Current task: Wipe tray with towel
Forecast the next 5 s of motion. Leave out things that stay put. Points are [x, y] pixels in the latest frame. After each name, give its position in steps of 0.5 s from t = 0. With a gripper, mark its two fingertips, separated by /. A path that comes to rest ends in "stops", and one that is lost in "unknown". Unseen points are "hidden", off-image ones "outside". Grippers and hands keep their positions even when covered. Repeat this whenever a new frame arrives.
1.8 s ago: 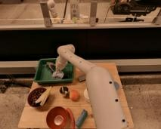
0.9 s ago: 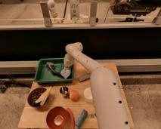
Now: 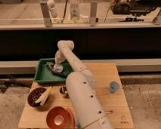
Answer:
small grey-white towel: [58, 69] [57, 72] [61, 75] [65, 74] [65, 71] [61, 71] [58, 72] [56, 76] [62, 75] [66, 74] [62, 72]
robot's right gripper: [57, 62]/[56, 62] [54, 67]/[53, 67] [60, 71]/[59, 71] [66, 69]/[65, 69] [64, 63]/[63, 63] [59, 62]/[58, 62] [56, 66]/[55, 66] [54, 72]/[53, 73] [62, 72]/[62, 72] [66, 68]/[65, 68] [62, 64]/[61, 64]

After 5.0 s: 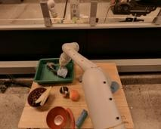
small grey-white towel: [62, 72] [58, 72] [55, 76] [57, 76] [58, 76] stops
robot's right gripper: [62, 64]/[61, 64] [56, 65]/[55, 65] [54, 71]/[53, 72] [58, 72]/[57, 72] stops

